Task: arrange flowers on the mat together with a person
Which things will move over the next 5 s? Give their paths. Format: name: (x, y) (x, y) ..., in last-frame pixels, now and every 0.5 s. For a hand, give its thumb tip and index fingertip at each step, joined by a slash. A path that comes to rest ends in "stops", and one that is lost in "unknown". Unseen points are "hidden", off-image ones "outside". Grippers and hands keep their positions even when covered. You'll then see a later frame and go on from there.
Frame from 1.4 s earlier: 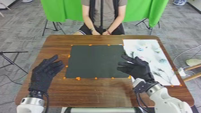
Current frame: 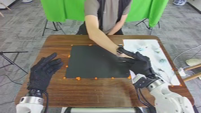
branching yellow-green sprig: (165, 75) (165, 75) (165, 75) (165, 75) (165, 75) hidden hidden hidden hidden (163, 74) (155, 64)
right robot hand: (138, 52)/(119, 49) (138, 53)/(121, 50) (138, 54)/(122, 52) (139, 55)/(124, 54) (139, 55)/(124, 53) (148, 53)/(136, 51) (164, 57)/(155, 56) (166, 64)/(162, 63) (165, 71)/(166, 70) (162, 75)/(168, 74) (155, 68)/(160, 66)
human hand on the left: (131, 63)/(133, 67) (114, 62)/(117, 65) (97, 62)/(100, 63) (80, 61)/(84, 62) (91, 29)/(92, 32) (97, 31)/(98, 33) (98, 33)/(100, 35) stops

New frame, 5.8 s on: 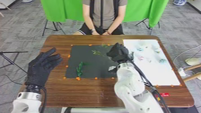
branching yellow-green sprig: (103, 52) (94, 66) (94, 68) (94, 69) stops
dark green forked sprig: (130, 58) (130, 58) (130, 58) (130, 58) (130, 58) hidden hidden hidden (114, 61) (113, 66) (112, 67)
left robot hand: (42, 53)/(55, 49) (42, 51)/(55, 46) (42, 49)/(56, 45) (41, 49)/(55, 45) (34, 53)/(49, 47) (33, 55)/(48, 49) (37, 56)/(50, 51) (39, 57)/(52, 52) stops
right robot hand: (107, 54)/(111, 51) (97, 66)/(100, 62) (96, 66)/(101, 60) (97, 62)/(101, 55) (110, 52)/(101, 53) (124, 48)/(110, 50) (134, 48)/(121, 47) (134, 49)/(121, 48) (135, 49)/(122, 49) stops
human hand on the left: (98, 33)/(100, 35) (98, 33)/(100, 35) (98, 33)/(100, 35) (98, 33)/(100, 35) (98, 33)/(100, 35) (94, 28)/(95, 31) (94, 26)/(94, 30) (122, 49)/(125, 52) (115, 57)/(118, 60) (109, 65)/(112, 67) (105, 49)/(108, 51)

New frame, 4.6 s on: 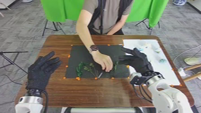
pink flower: hidden hidden hidden (142, 58) (142, 58) hidden hidden hidden (138, 62) (138, 62) hidden
left robot hand: (40, 57)/(53, 52) (41, 57)/(54, 52) (41, 57)/(54, 52) (41, 56)/(54, 52) (42, 56)/(55, 51) (42, 55)/(55, 50) (40, 54)/(54, 50) (39, 54)/(52, 49) (36, 49)/(51, 43) (34, 49)/(50, 42) (33, 51)/(48, 44)
right robot hand: (135, 49)/(122, 49) (136, 49)/(123, 48) (139, 53)/(134, 50) (141, 56)/(145, 51) (139, 60)/(144, 55) (134, 63)/(137, 57) (132, 63)/(135, 57) (128, 59)/(131, 53) (98, 58)/(100, 51) (92, 53)/(94, 47) (128, 55)/(131, 49)
human hand on the left: (109, 67)/(111, 69) (104, 45)/(107, 47) (101, 40)/(104, 42) (99, 34)/(100, 36) stops

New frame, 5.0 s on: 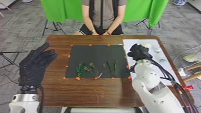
pink flower: hidden hidden hidden (133, 61) (121, 56) (81, 60) (68, 63) (70, 64) (72, 71) (71, 73) (71, 73)
left robot hand: (33, 51)/(48, 44) (31, 51)/(47, 45) (33, 51)/(48, 45) (33, 50)/(49, 44) (34, 49)/(50, 42) (35, 39)/(53, 31) (37, 34)/(55, 26) (38, 34)/(56, 26) (38, 35)/(57, 27) (39, 36)/(57, 29) (35, 47)/(50, 40)
right robot hand: (128, 55)/(131, 49) (137, 65)/(141, 59) (132, 65)/(136, 60) (132, 65)/(135, 60) (122, 60)/(125, 55) (84, 62)/(84, 55) (70, 63)/(69, 56) (72, 65)/(71, 57) (73, 65)/(71, 57) (74, 64)/(72, 56) (86, 54)/(93, 44)

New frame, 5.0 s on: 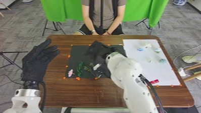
white flower: (149, 60) hidden hidden hidden hidden (81, 56) (81, 58) stops
left robot hand: (35, 47)/(50, 40) (32, 50)/(46, 42) (35, 55)/(48, 46) (36, 55)/(48, 47) (36, 55)/(48, 47) (37, 55)/(49, 47) (37, 55)/(50, 48) stops
right robot hand: (86, 54)/(93, 44) (129, 44)/(120, 46) (143, 49)/(130, 46) (144, 50)/(131, 46) (145, 50)/(132, 46) (146, 50)/(134, 46) (148, 49)/(136, 46) (154, 49)/(143, 46) (163, 49)/(159, 47) (162, 54)/(169, 51) (157, 61)/(165, 56)
human hand on the left: (98, 33)/(100, 35) (98, 33)/(100, 35) (96, 25)/(98, 27) (91, 34)/(92, 38) (85, 43)/(87, 48) (83, 48)/(84, 53) (93, 38)/(94, 42) (99, 32)/(99, 35) (98, 33)/(99, 35) stops

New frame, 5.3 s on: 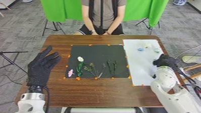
teal blue flower: hidden (155, 59) (139, 53) (121, 55) (103, 59) (89, 63) (89, 68) (90, 72) stops
left robot hand: (39, 53)/(51, 47) (39, 53)/(51, 46) (36, 51)/(49, 43) (34, 49)/(47, 40) (33, 47)/(46, 37) (32, 46)/(45, 35) (34, 47)/(46, 37) (35, 48)/(47, 39) (35, 53)/(48, 44) (35, 57)/(48, 49) (35, 57)/(47, 49)
right robot hand: (154, 63)/(160, 58) (153, 62)/(157, 56) (138, 57)/(142, 50) (121, 58)/(124, 51) (104, 61)/(105, 54) (91, 64)/(90, 56) (92, 63)/(91, 53) (97, 61)/(95, 51) (117, 57)/(110, 51) (138, 54)/(125, 51) (142, 51)/(128, 48)

